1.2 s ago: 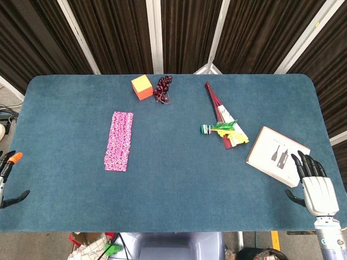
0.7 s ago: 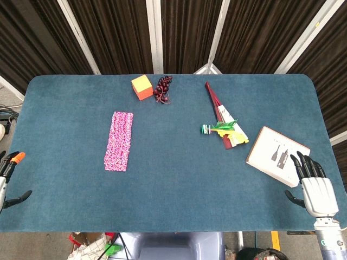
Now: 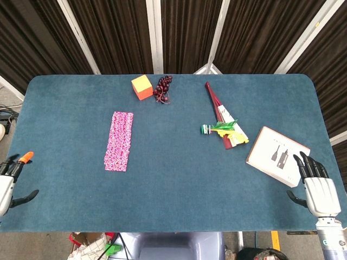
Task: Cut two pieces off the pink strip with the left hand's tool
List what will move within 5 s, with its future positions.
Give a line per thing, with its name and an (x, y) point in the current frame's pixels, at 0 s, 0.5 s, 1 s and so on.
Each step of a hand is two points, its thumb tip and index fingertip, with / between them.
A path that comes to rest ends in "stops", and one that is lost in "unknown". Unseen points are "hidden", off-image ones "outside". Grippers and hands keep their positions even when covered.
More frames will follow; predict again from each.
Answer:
pink patterned card: (116, 164) (116, 164) (116, 164) (116, 164) (117, 164) (118, 168) (118, 173) (117, 174) (117, 174) (118, 176) (118, 179)
left robot hand: (38, 191)/(32, 153) (61, 180)/(69, 155) (86, 178)/(97, 159) (99, 178)/(109, 161) (103, 178)/(113, 161) (104, 181)/(114, 164) (103, 186)/(113, 170) (101, 188)/(112, 171) (102, 188)/(113, 170) (104, 191)/(114, 173) (104, 195)/(115, 179)

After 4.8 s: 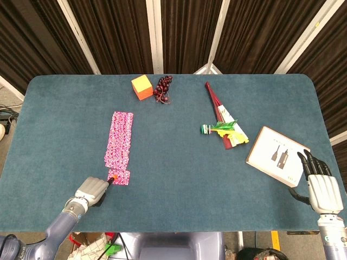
pink patterned card: (119, 177) (117, 182) stops
pink patterned card: (117, 162) (117, 162) (117, 162) (117, 162) (117, 162) (119, 162) (117, 162) (106, 164) (89, 161) (74, 164) (69, 165)
left robot hand: (105, 193)/(115, 177) (102, 198)/(113, 181) (103, 191)/(114, 172) (98, 172)/(107, 154) (103, 174)/(113, 156) (108, 178)/(120, 160) (106, 180)/(117, 161) (95, 182)/(106, 162) (80, 180)/(89, 160) (65, 182)/(75, 163) (65, 186)/(74, 161)

